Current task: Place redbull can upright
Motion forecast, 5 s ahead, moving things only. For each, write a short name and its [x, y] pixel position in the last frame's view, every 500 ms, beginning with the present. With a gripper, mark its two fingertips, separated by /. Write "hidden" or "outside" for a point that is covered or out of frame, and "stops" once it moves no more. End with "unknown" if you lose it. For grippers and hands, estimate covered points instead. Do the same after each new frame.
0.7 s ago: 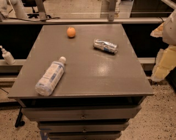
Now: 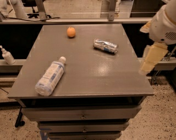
silver and blue Red Bull can: [106, 46] [106, 46] [106, 46] [106, 46] [106, 46] [107, 45] [106, 41] [103, 35] [100, 33] [99, 32] [101, 33]
robot gripper with yellow fingers: [143, 73]/[141, 30] [122, 65]/[124, 31] [101, 58]/[108, 32] [97, 56]/[104, 34] [97, 52]/[102, 37] [98, 47]/[102, 38] [97, 40]/[101, 33] [94, 33]/[97, 25] [93, 28]/[96, 21] [95, 26]/[97, 19] [98, 28]/[100, 20]

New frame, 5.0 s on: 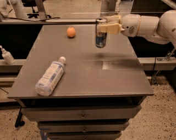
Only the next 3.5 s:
silver and blue Red Bull can: [101, 33] [100, 37] [99, 42] [98, 45] [99, 45] stops
robot gripper with yellow fingers: [98, 28]/[100, 20] [97, 34]/[99, 25] [95, 39]/[98, 30] [94, 43]/[97, 34] [95, 43]/[98, 34] [96, 47]/[103, 33] [102, 52]/[111, 31] [108, 54]/[117, 30]

